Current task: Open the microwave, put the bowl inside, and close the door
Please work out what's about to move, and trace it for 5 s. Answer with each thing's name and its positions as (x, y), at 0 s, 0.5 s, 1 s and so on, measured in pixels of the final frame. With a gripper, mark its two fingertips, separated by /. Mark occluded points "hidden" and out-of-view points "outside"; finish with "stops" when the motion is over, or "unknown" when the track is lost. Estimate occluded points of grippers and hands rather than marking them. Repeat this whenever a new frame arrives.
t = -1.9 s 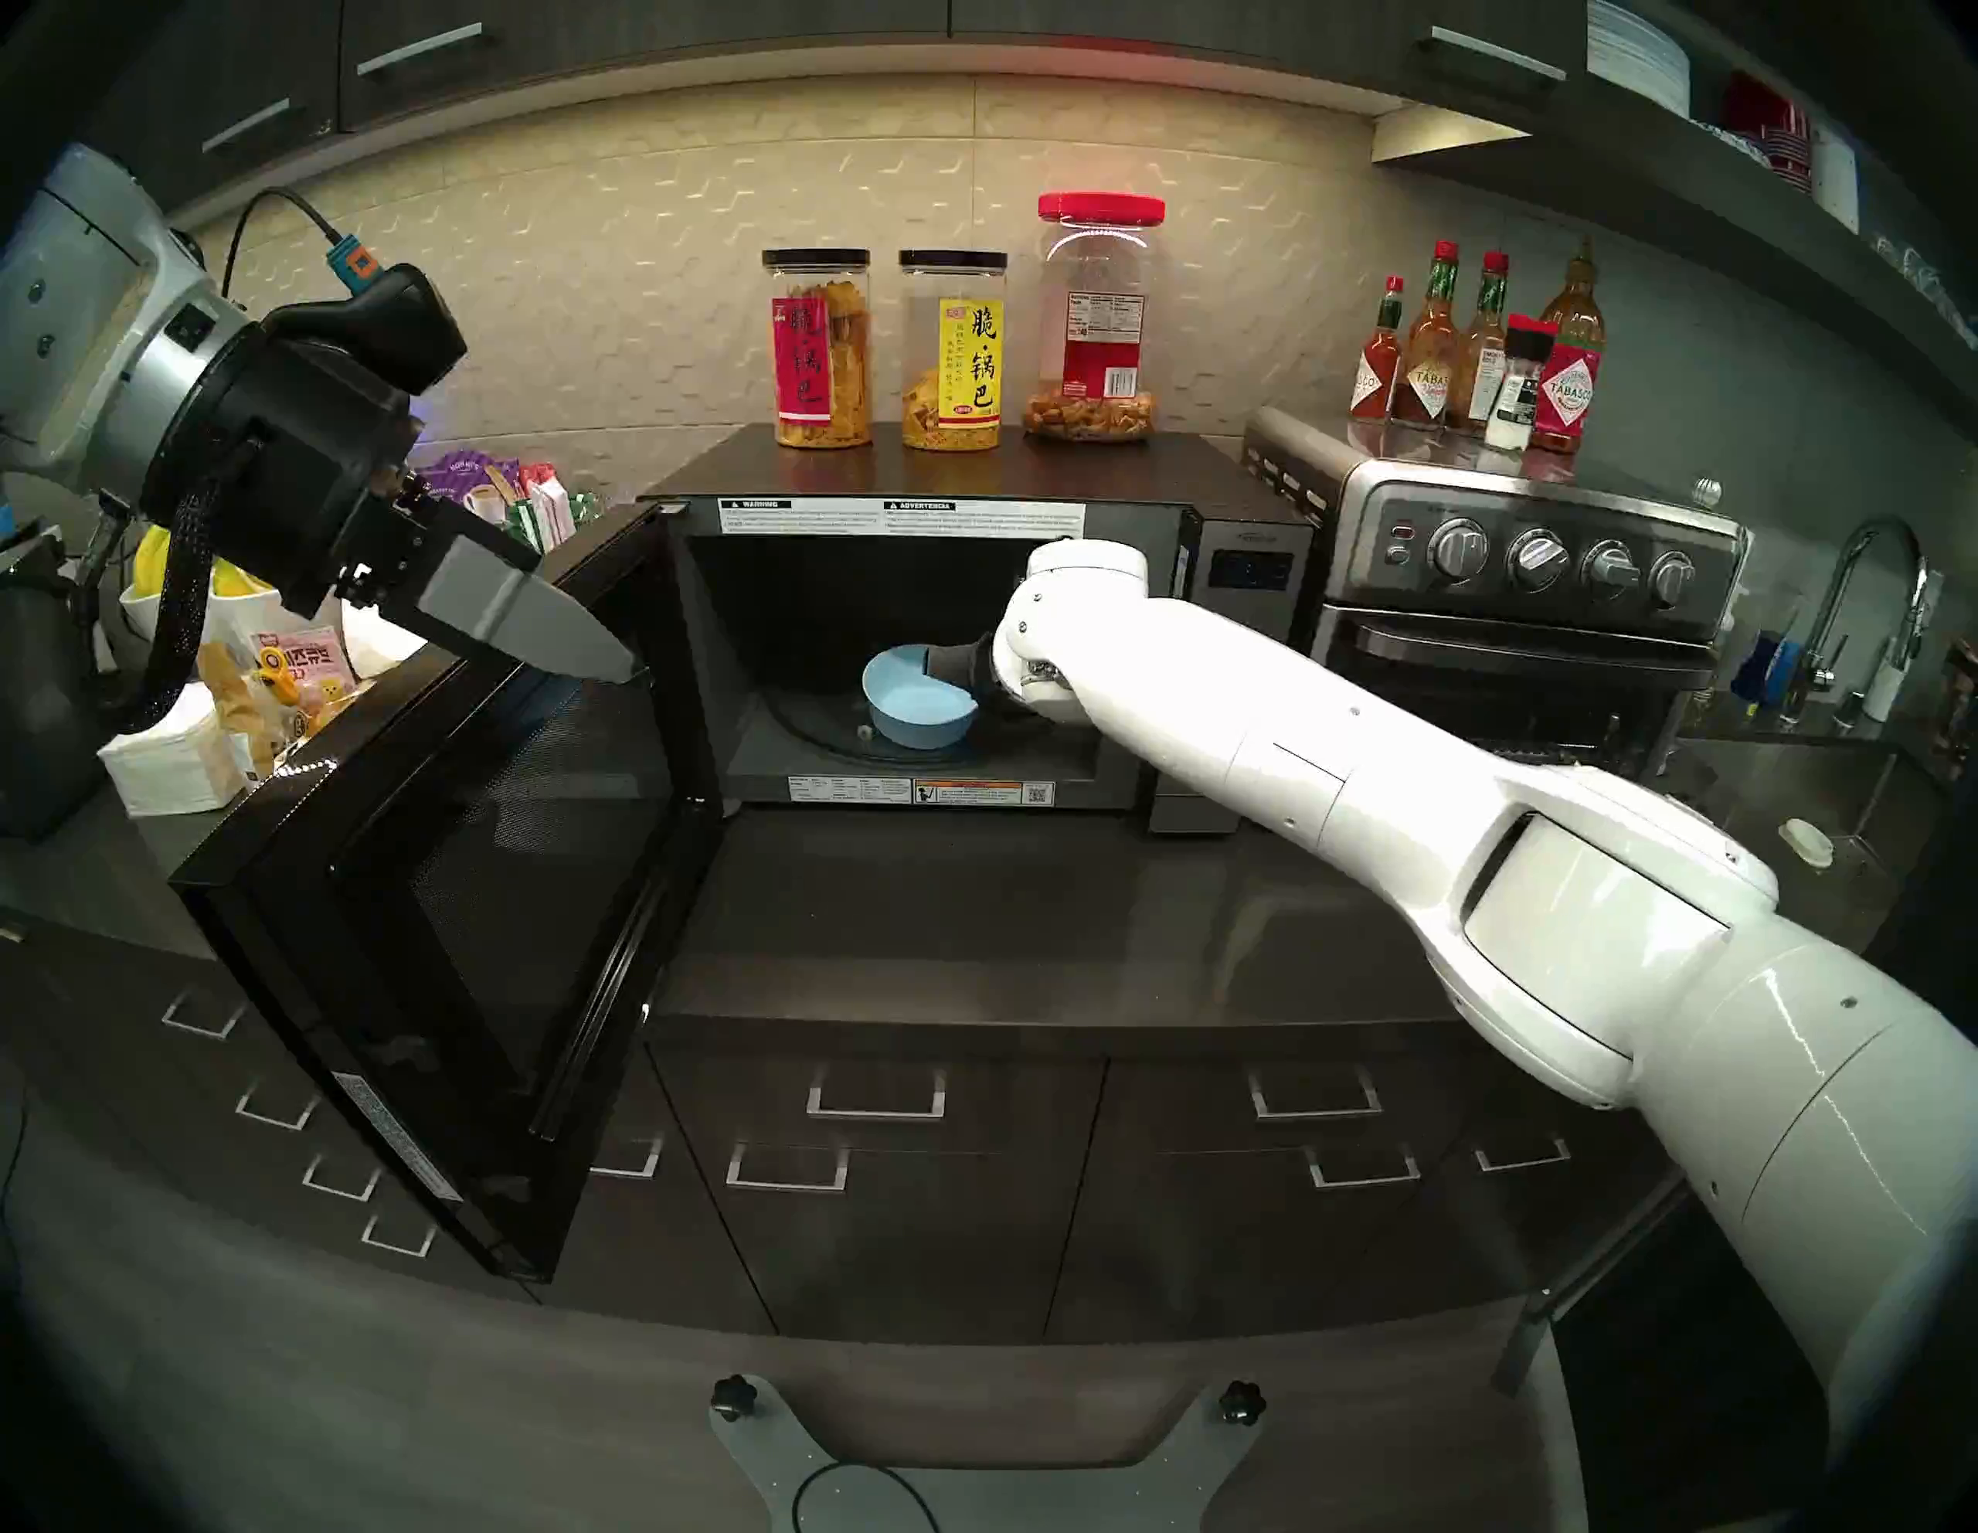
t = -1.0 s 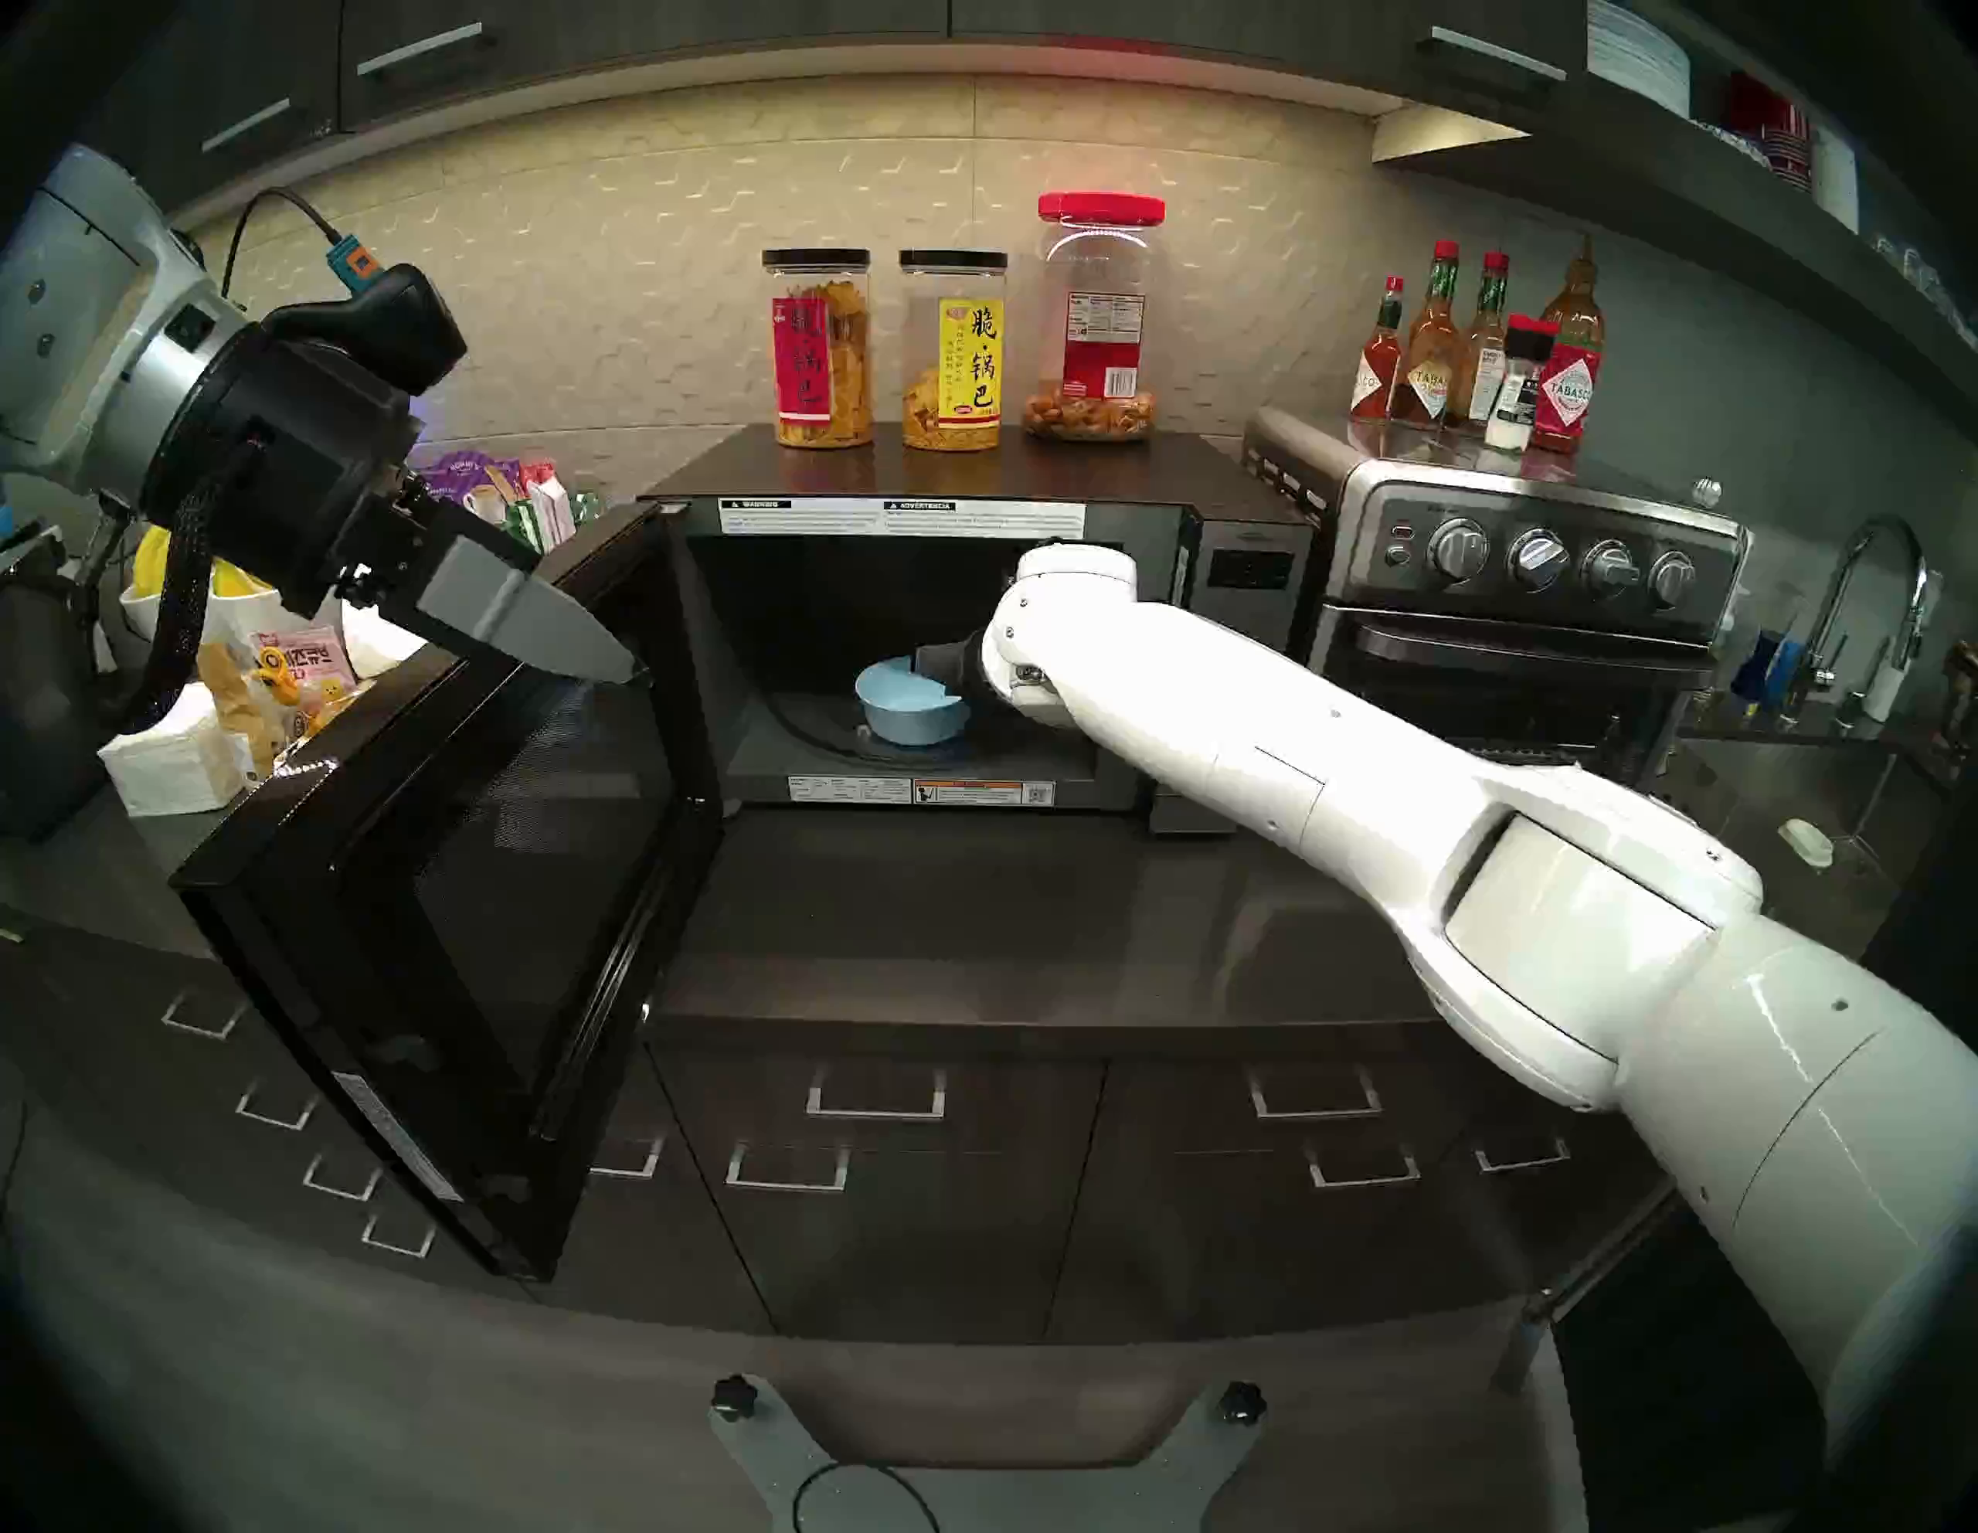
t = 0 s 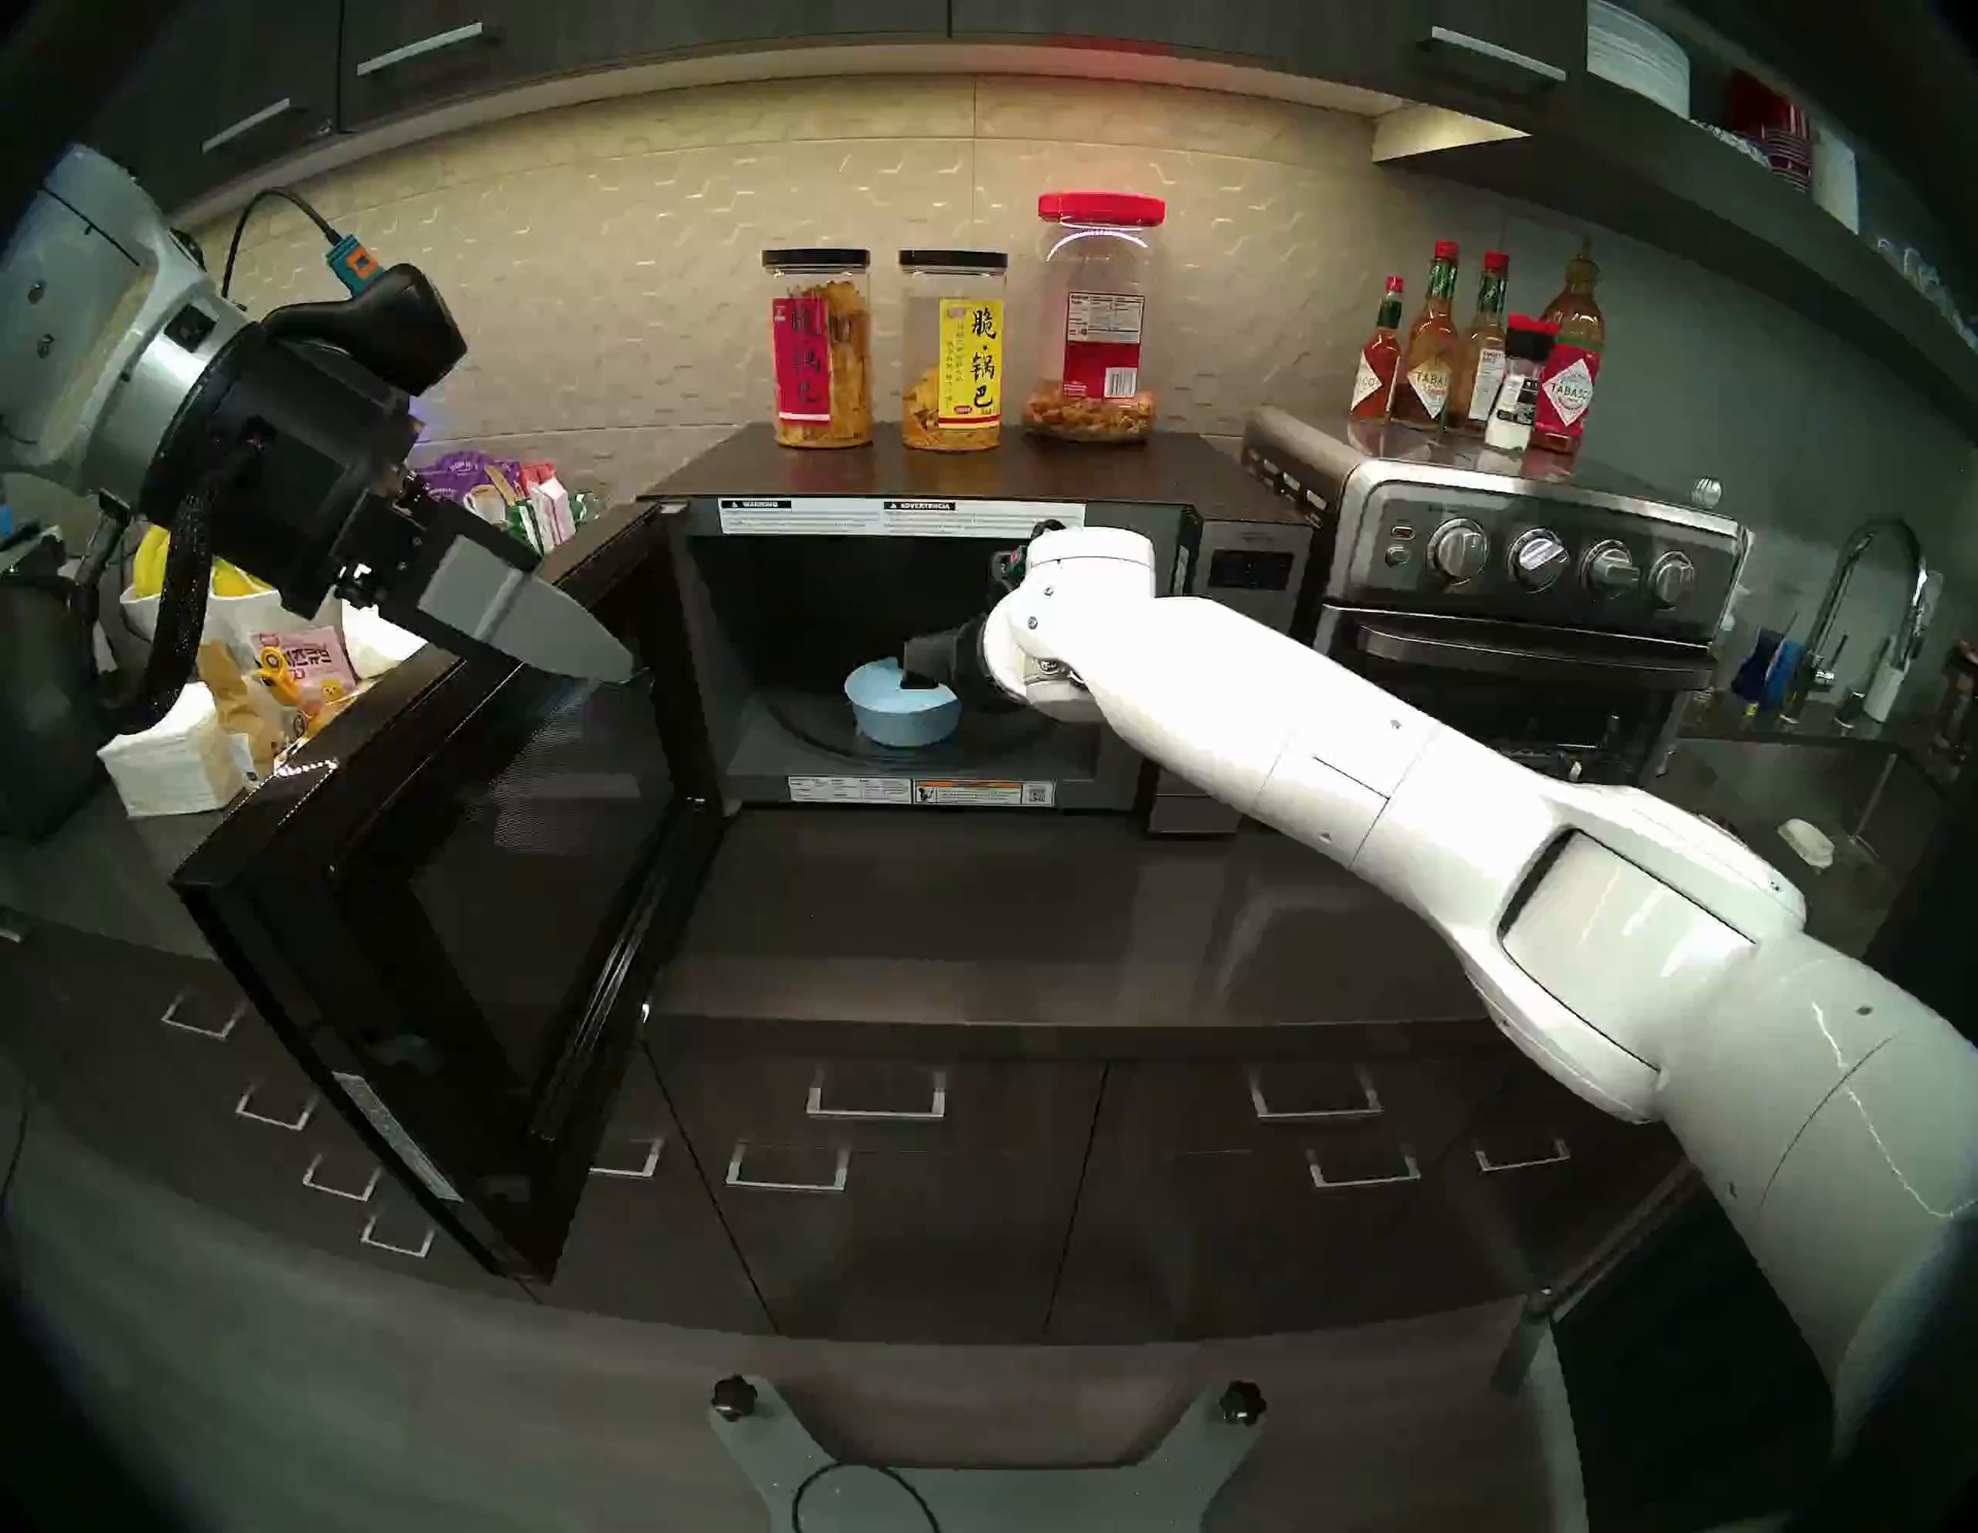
robot's right gripper: (990, 686)/(911, 680) (964, 696)/(906, 695) (957, 746)/(926, 749) (990, 755)/(958, 763) (1061, 749)/(1000, 772) (1135, 772)/(1067, 806) (1184, 806)/(1129, 852) (1232, 819)/(1196, 880) (1245, 835)/(1222, 906) (1232, 826)/(1205, 894) (1231, 824)/(1203, 891)

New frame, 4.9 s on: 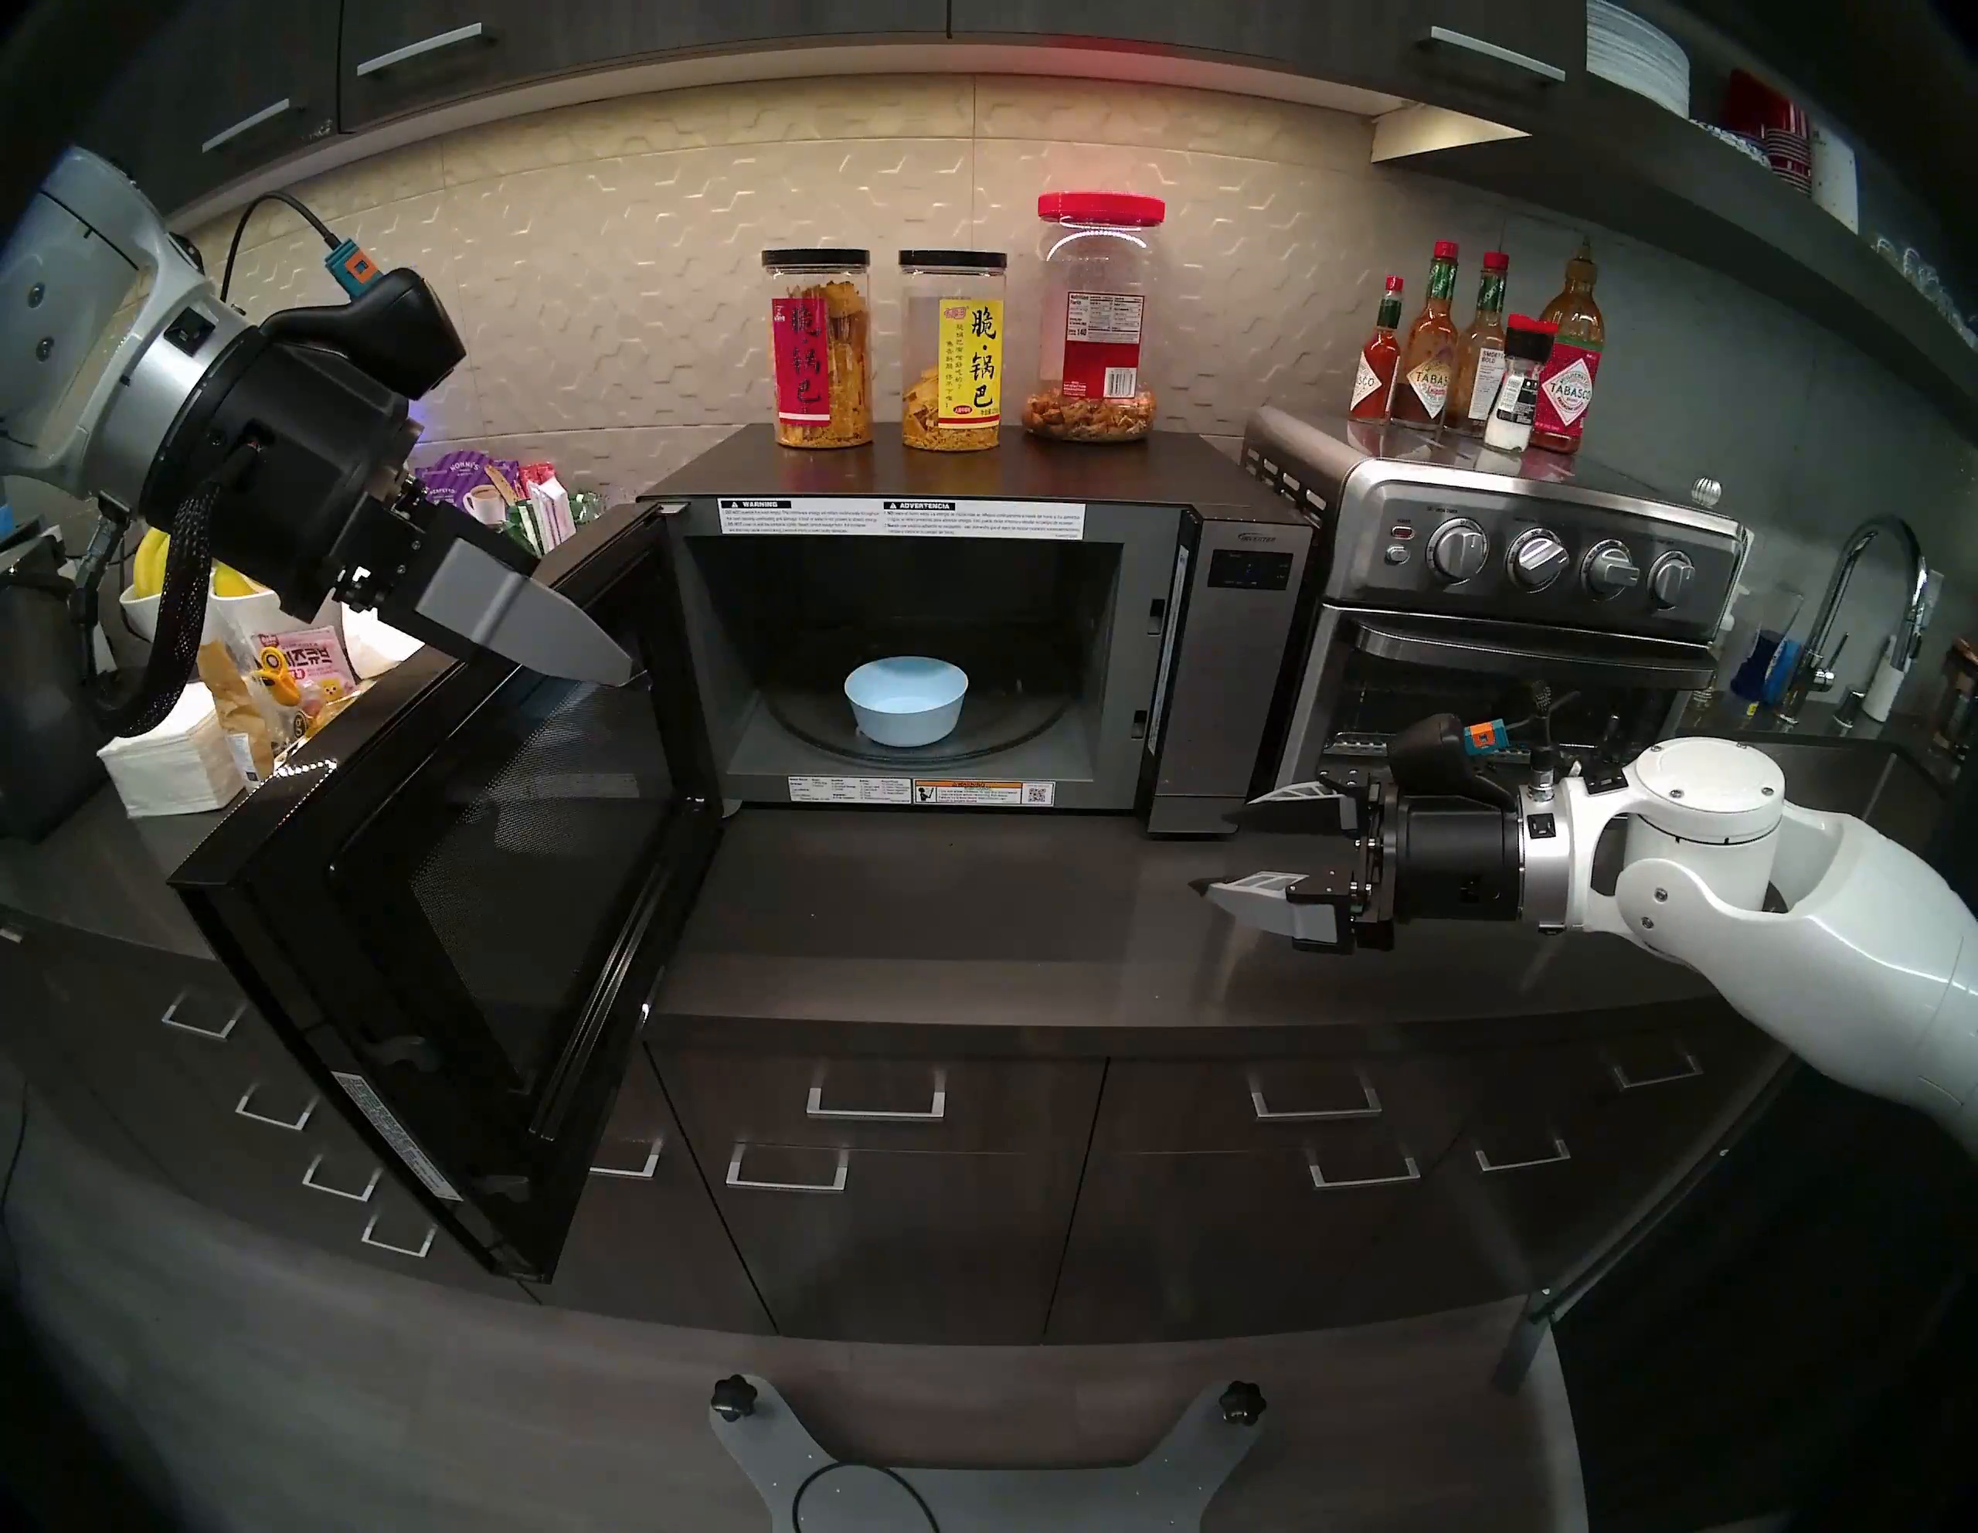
robot's left gripper: (583, 645)/(635, 679) (583, 645)/(635, 679) (584, 643)/(636, 677) (575, 619)/(625, 649) (520, 542)/(567, 557) (422, 454)/(455, 447) (309, 478)/(325, 466) (196, 490)/(194, 486) (149, 580)/(144, 595) (137, 629)/(134, 640) (138, 670)/(143, 672)

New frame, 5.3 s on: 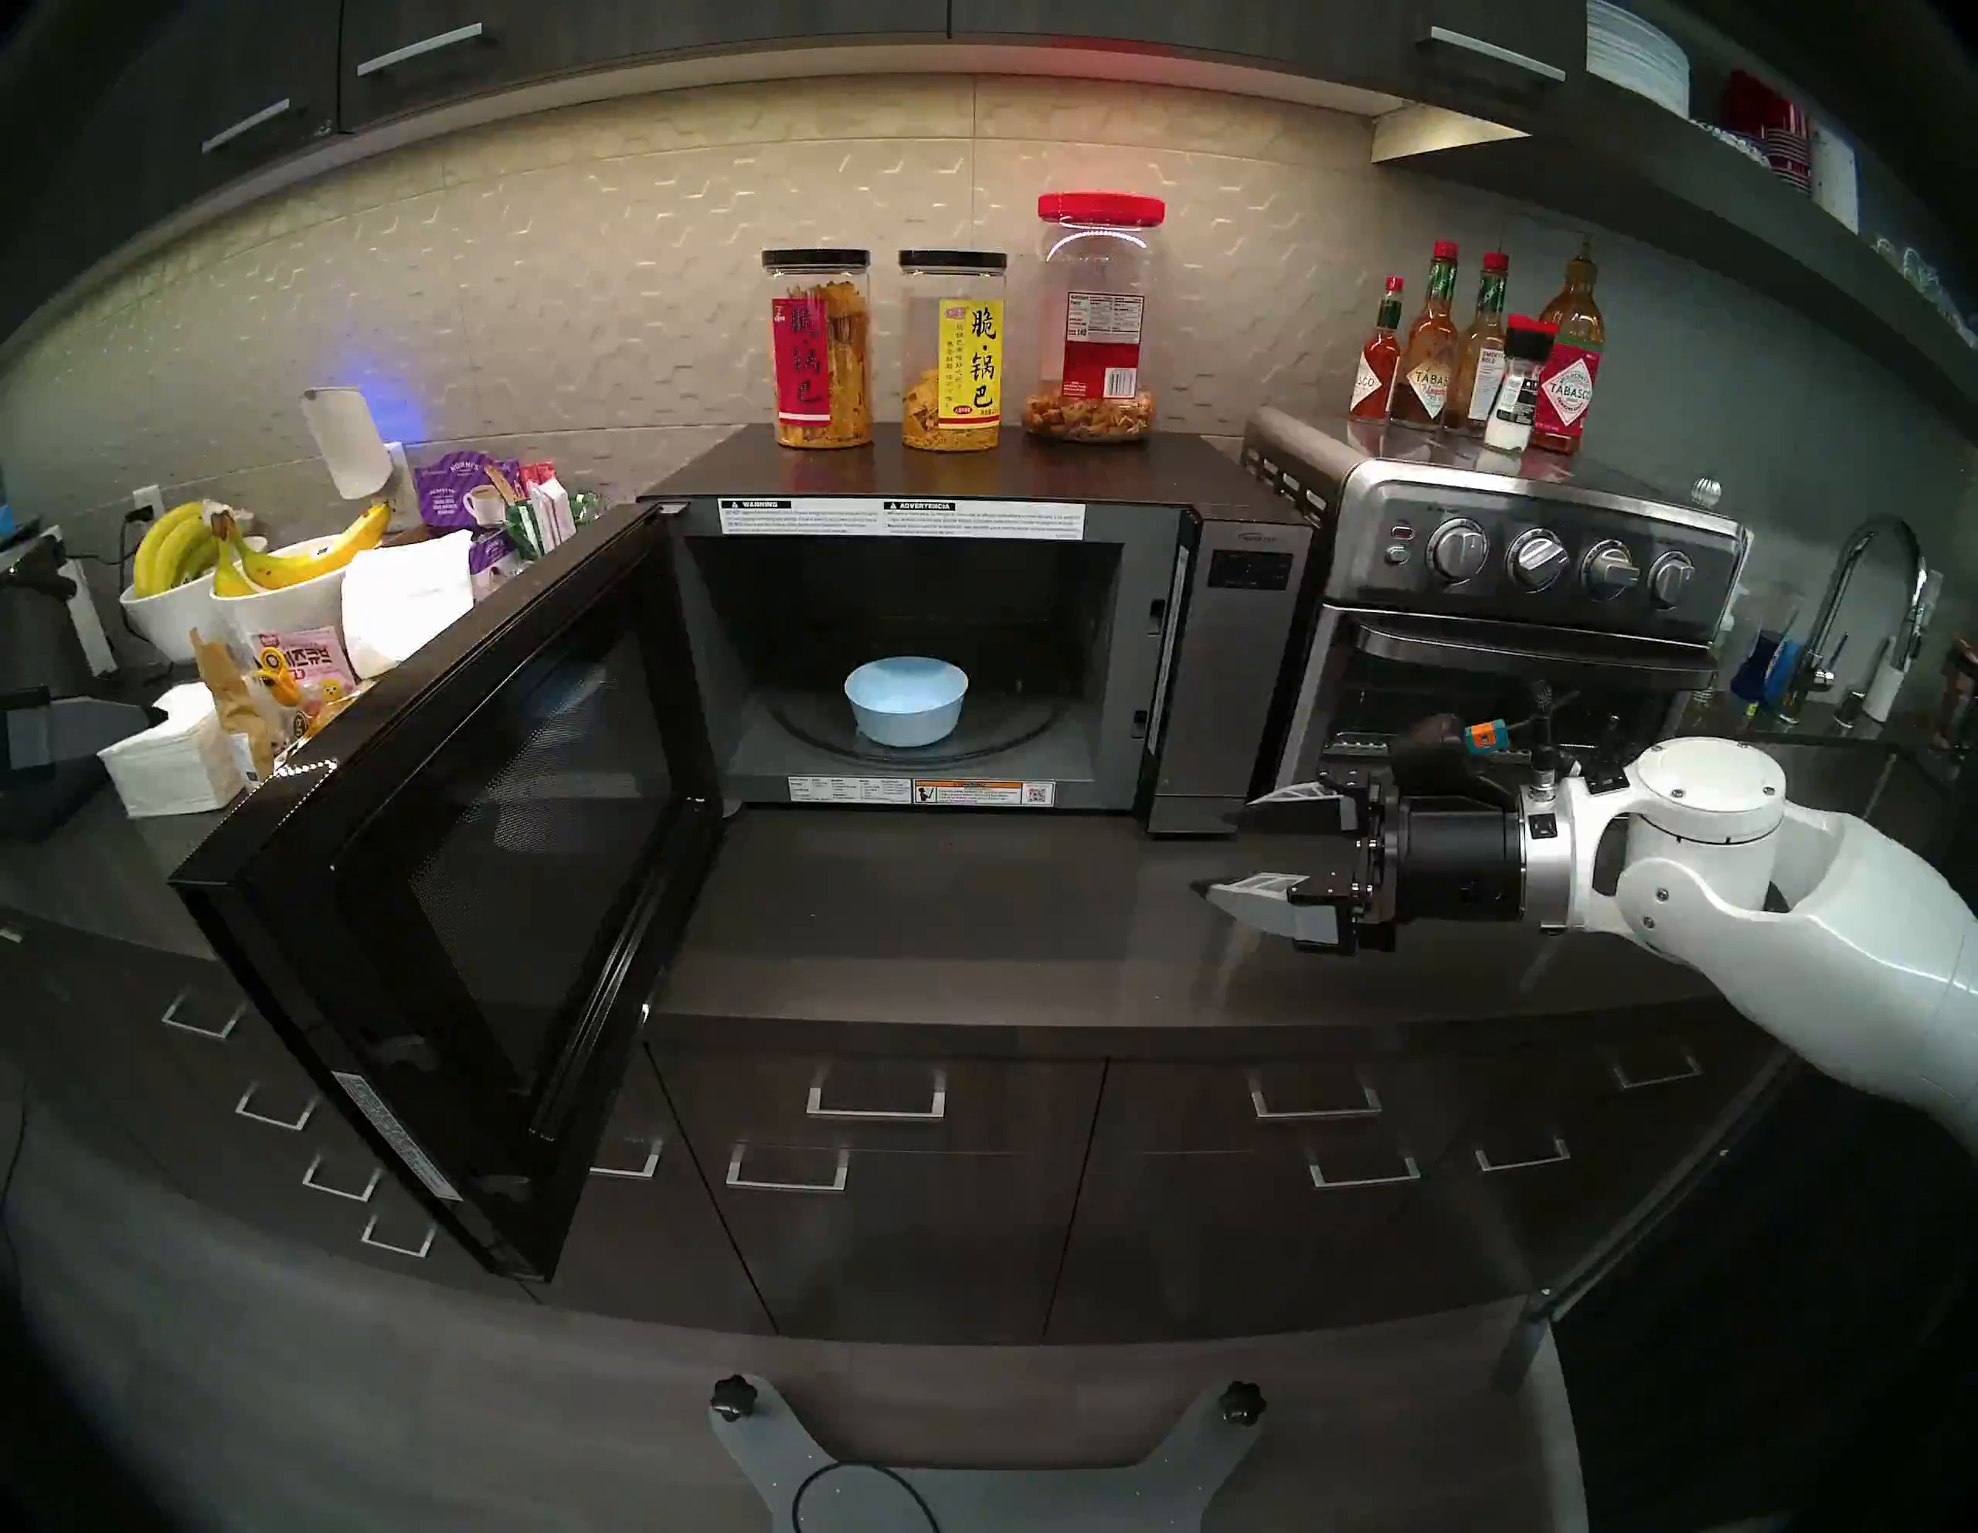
black microwave door: (491, 875) (491, 875) (491, 875) (491, 875) (491, 875) (491, 875) (531, 875) (614, 872) (731, 853) (835, 807) (902, 763)
robot's left gripper: (149, 713)/(162, 717) (183, 718)/(206, 729) (216, 736)/(247, 750) (256, 759)/(292, 774) (335, 782)/(376, 799) (406, 797)/(449, 814) (486, 776)/(532, 794) (540, 760)/(588, 776) (606, 745)/(660, 762) (657, 740)/(720, 757) (682, 742)/(751, 758)

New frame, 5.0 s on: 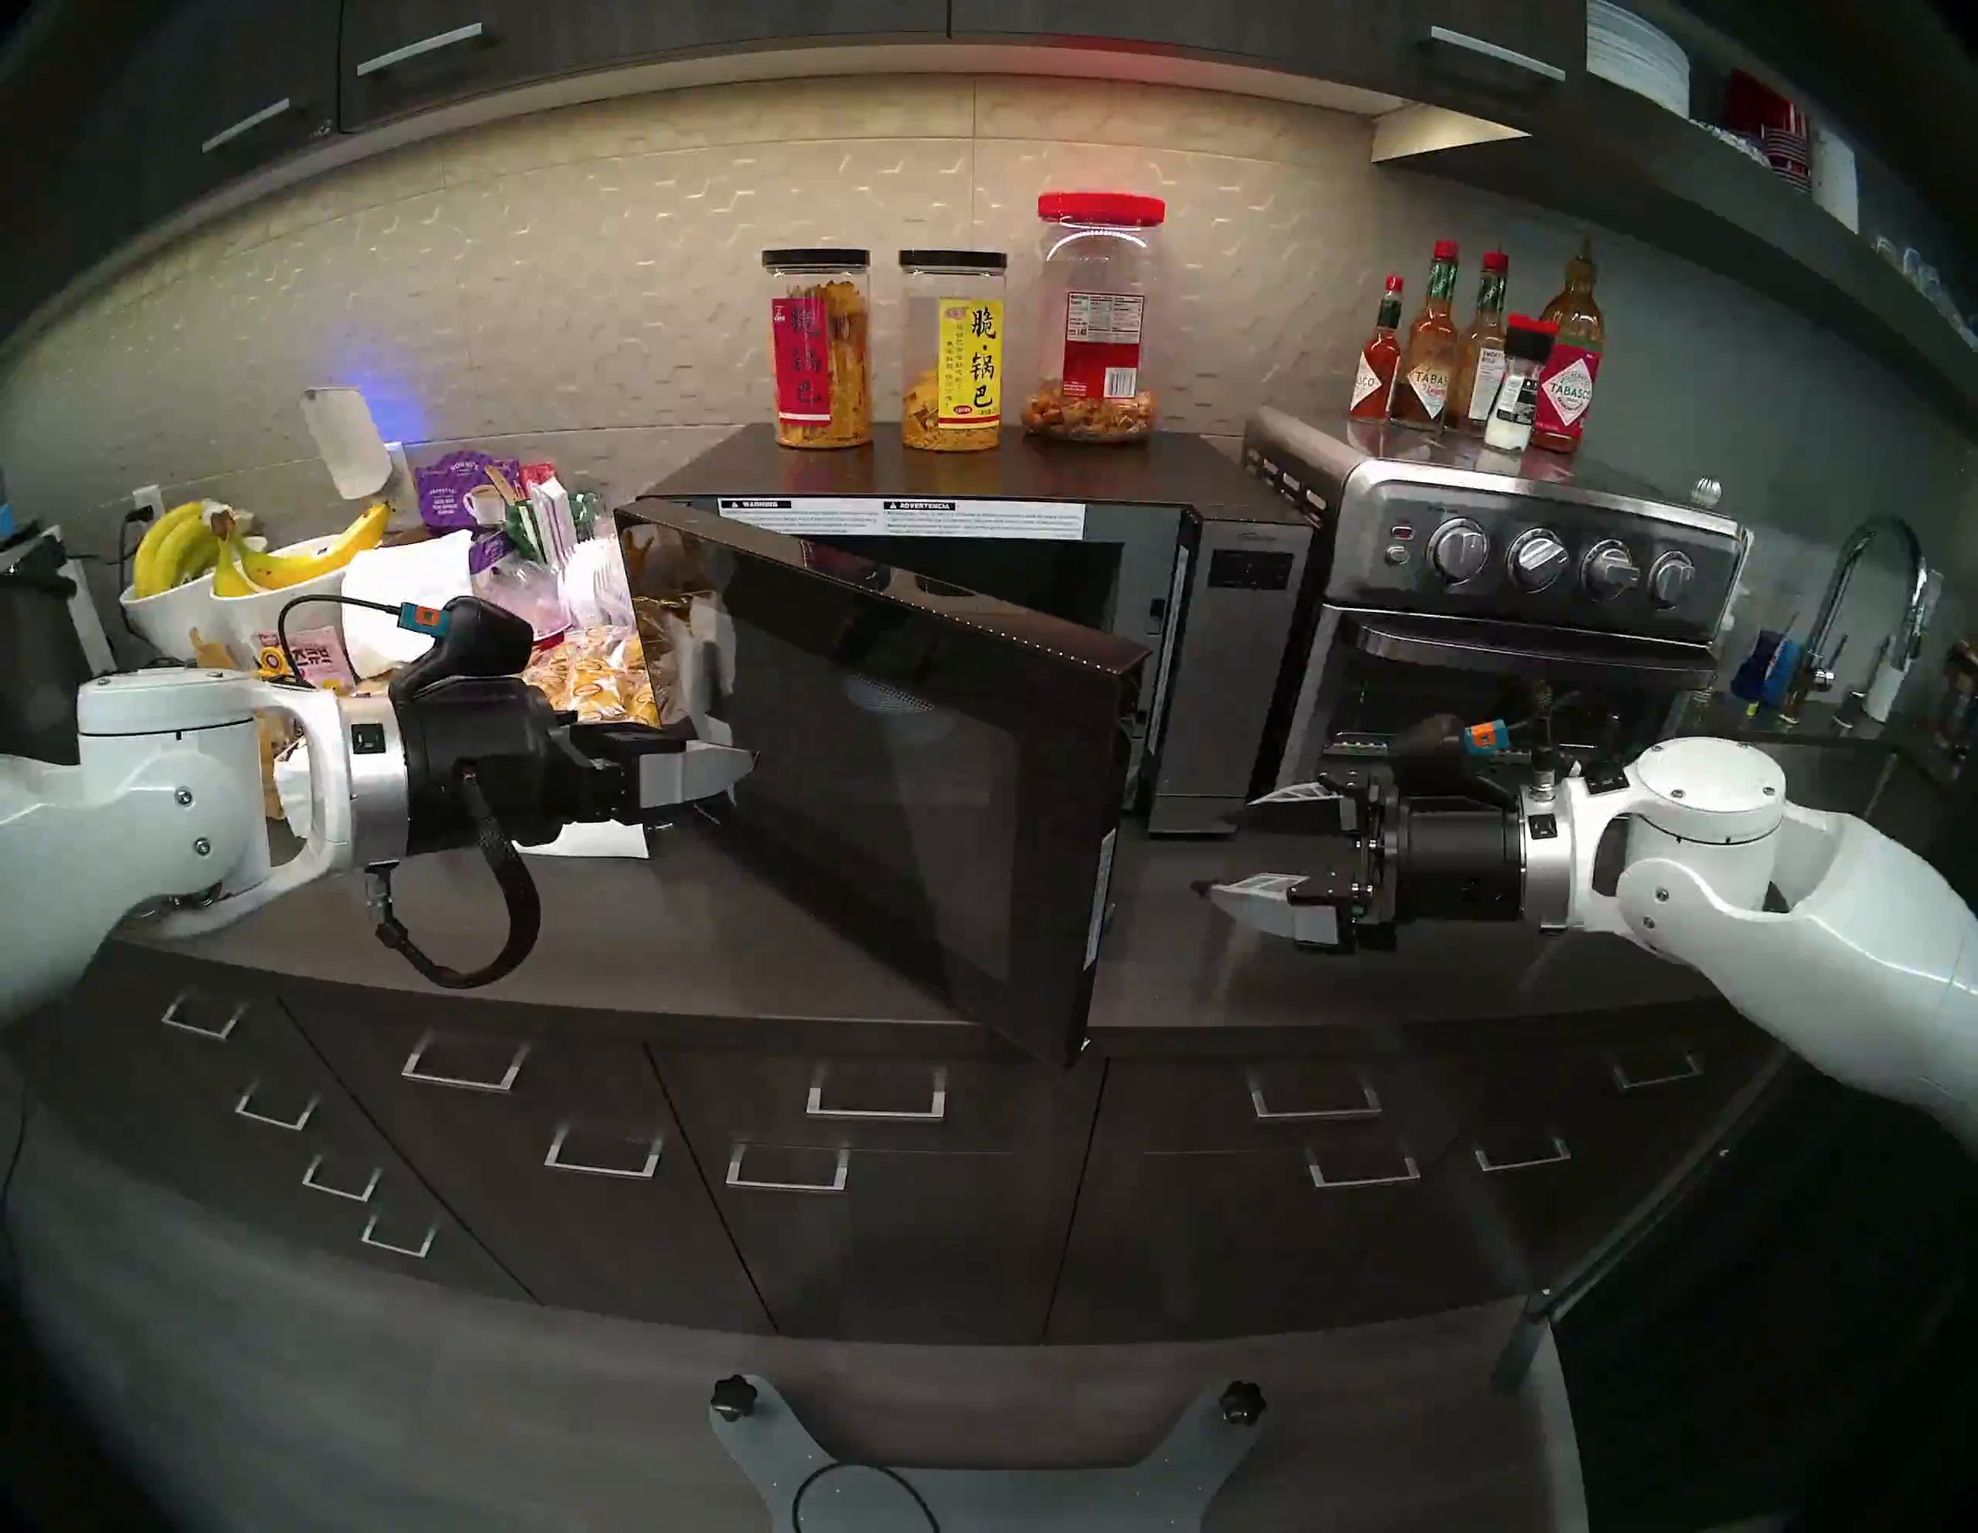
black microwave door: (902, 763) (916, 735) (918, 714) stops
robot's left gripper: (682, 742)/(751, 758) (673, 739)/(745, 752) (656, 744)/(727, 755) (635, 763)/(704, 788) (669, 785)/(737, 823) stops
robot's right gripper: (1230, 826)/(1203, 893) (1230, 826)/(1203, 893) (1230, 826)/(1203, 893) (1230, 825)/(1203, 893) (1230, 826)/(1203, 893) (1230, 826)/(1203, 893) (1230, 826)/(1203, 893) (1221, 792)/(1196, 866) (1222, 783)/(1195, 859) (1167, 810)/(1130, 887) (1101, 793)/(1051, 870)

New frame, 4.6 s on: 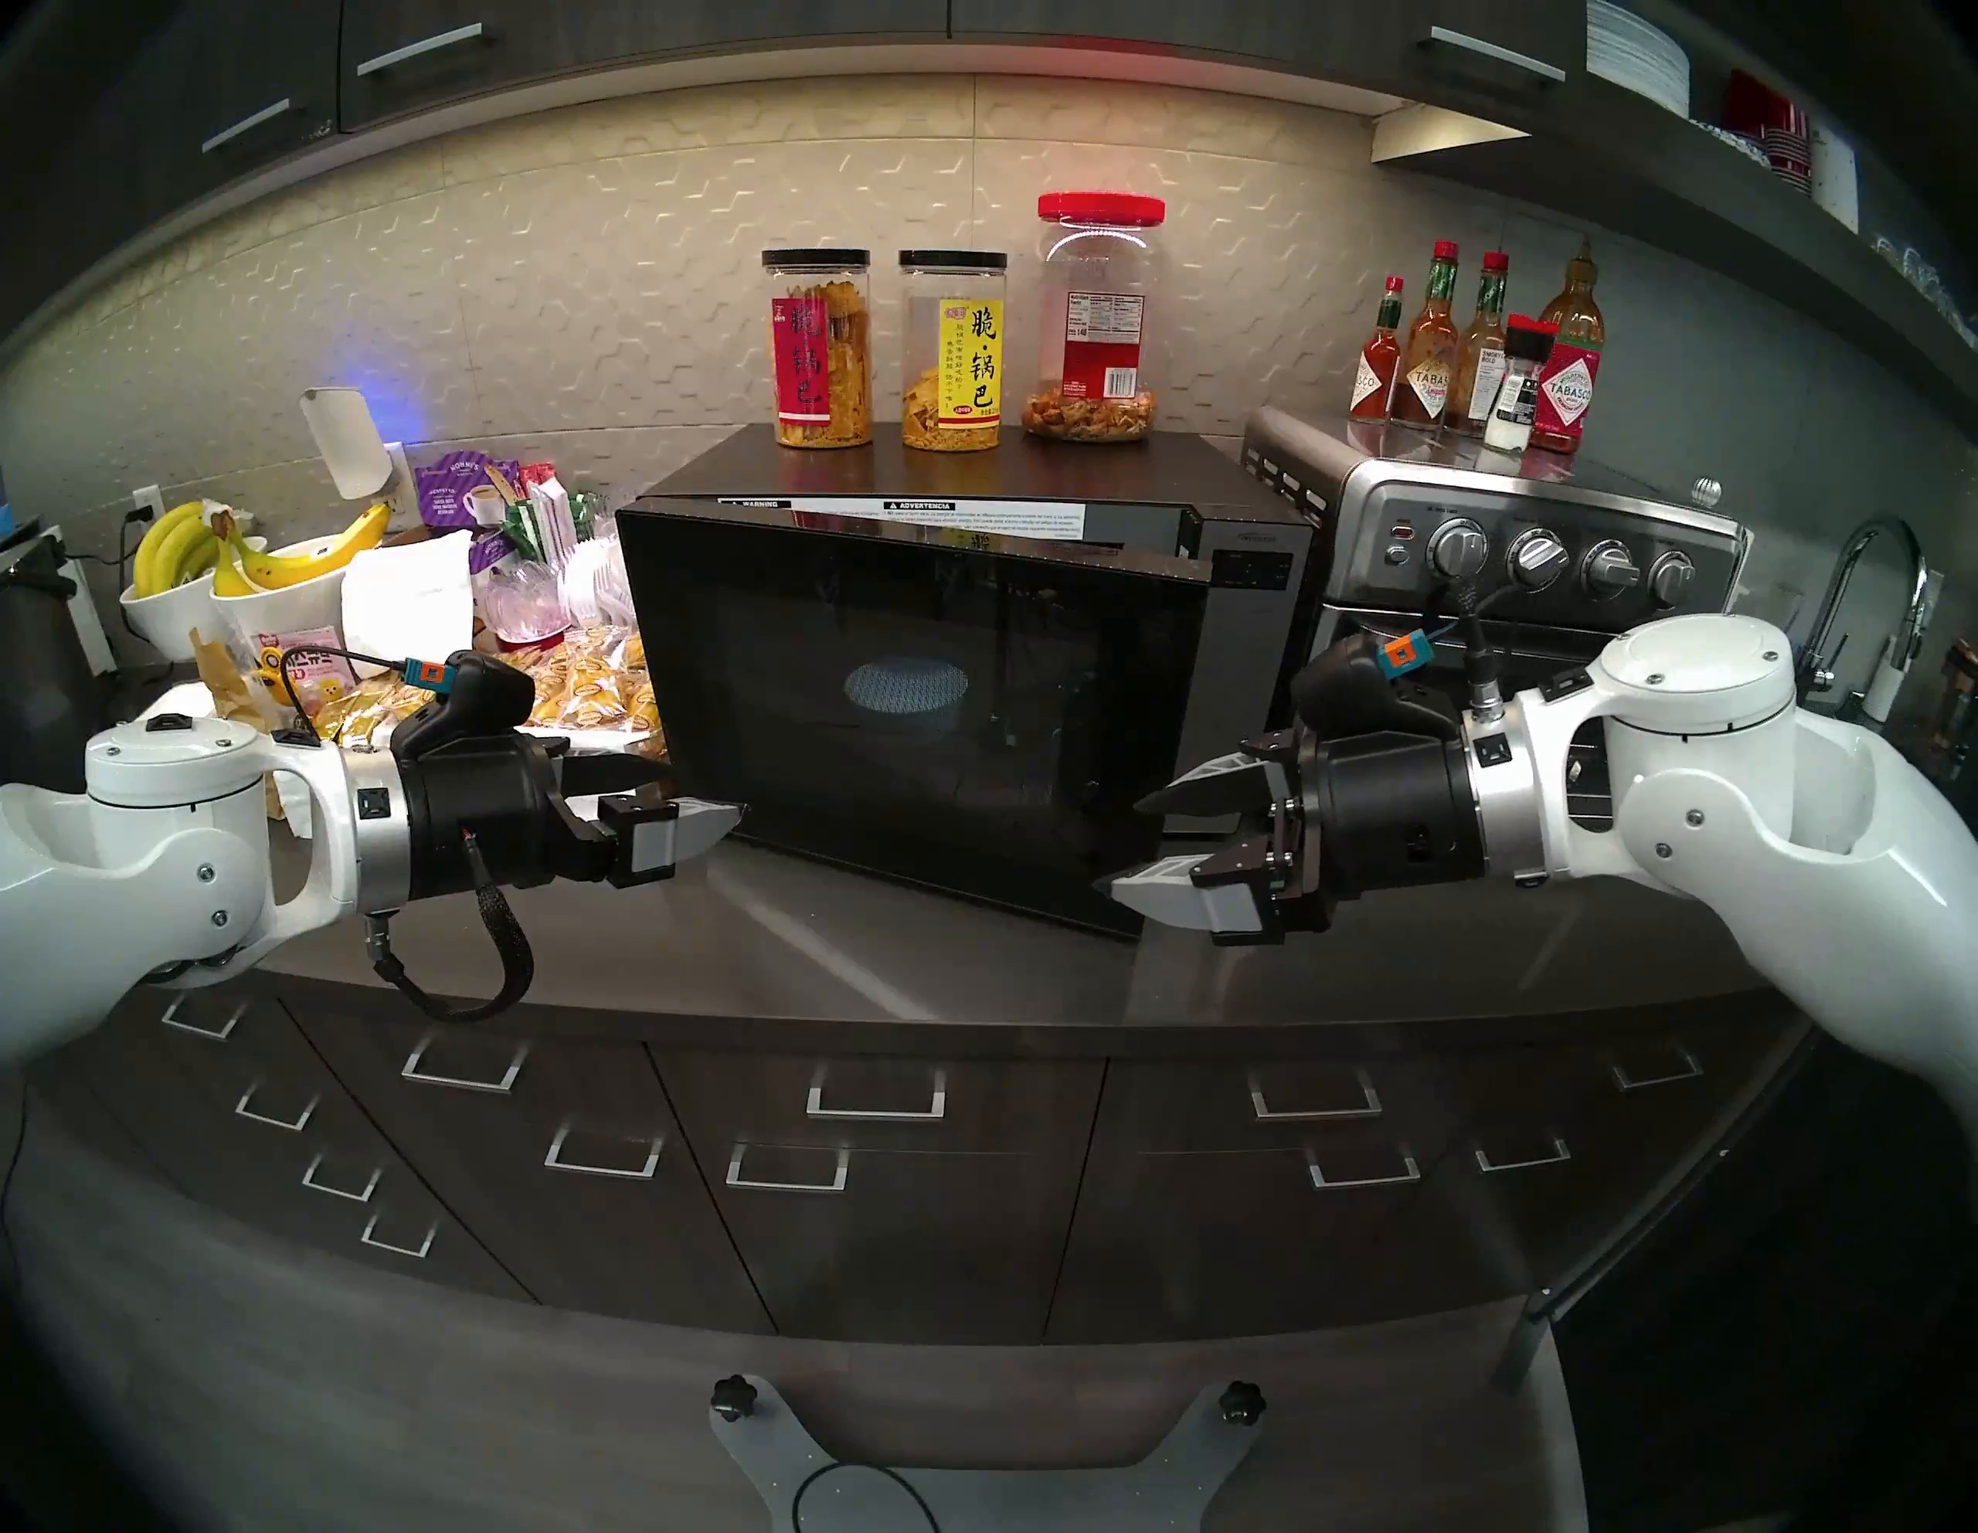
black microwave door: (918, 708) (918, 708) (918, 699) (917, 683) (914, 669) stops
robot's right gripper: (1146, 815)/(1107, 893) (1090, 786)/(1037, 862) (1066, 755)/(1002, 824) (1071, 705)/(998, 763) (1082, 675)/(1006, 726) (1081, 662)/(1004, 709) (1074, 667)/(997, 711) (1158, 643)/(1079, 681) (1243, 659)/(1169, 695) (1312, 716)/(1247, 756) (1348, 742)/(1290, 788)

